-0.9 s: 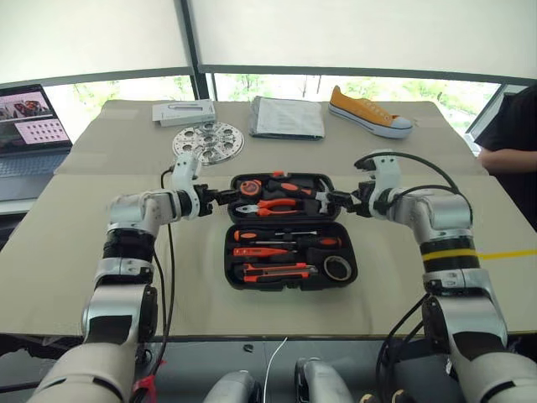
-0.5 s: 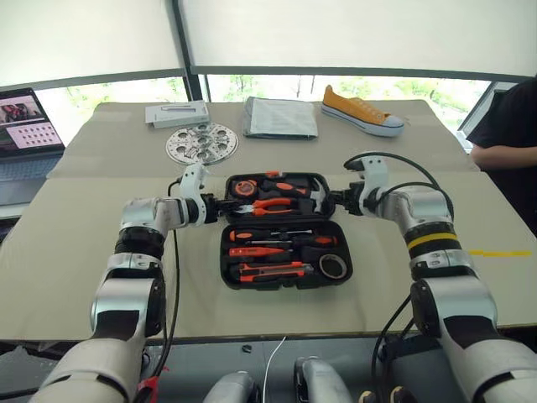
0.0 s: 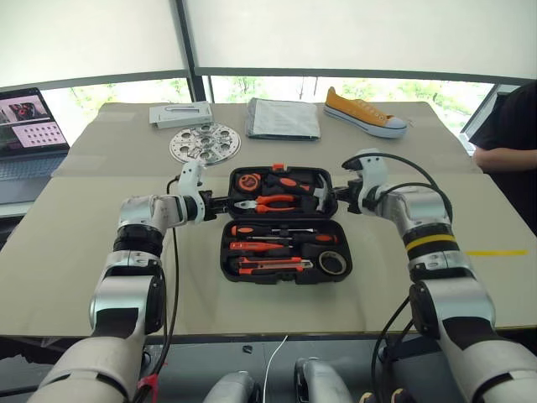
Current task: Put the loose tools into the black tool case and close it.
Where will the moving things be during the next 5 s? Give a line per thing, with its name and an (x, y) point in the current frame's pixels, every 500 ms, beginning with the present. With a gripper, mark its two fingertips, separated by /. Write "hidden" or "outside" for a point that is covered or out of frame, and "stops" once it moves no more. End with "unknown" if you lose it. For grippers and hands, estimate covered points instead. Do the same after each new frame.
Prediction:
black tool case: (285, 226) (285, 217) (280, 227) (279, 243) (277, 258) (276, 271) stops
left gripper: (237, 201)/(237, 205) (232, 193)/(233, 197) (227, 201)/(228, 205) (215, 203)/(218, 209) (204, 205)/(208, 213) (208, 211)/(210, 216) (231, 243)/(231, 247) (261, 256)/(260, 261) (271, 256)/(269, 261) (274, 255)/(272, 259) (278, 254)/(276, 258)
right gripper: (328, 191)/(328, 196) (334, 185)/(334, 189) (339, 197)/(337, 201) (342, 247)/(341, 253) (346, 297)/(344, 304) (344, 340)/(343, 343) (346, 261)/(345, 264) (334, 264)/(334, 267) (328, 301)/(328, 304) (323, 305)/(323, 308) (322, 301)/(322, 304)

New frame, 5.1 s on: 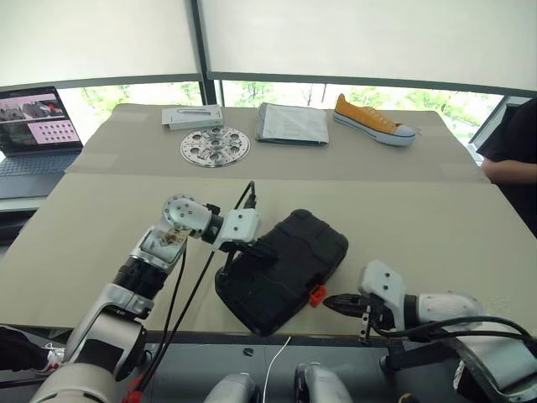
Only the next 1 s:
right gripper: (322, 300)/(322, 303) (313, 292)/(312, 296) (314, 291)/(314, 295)

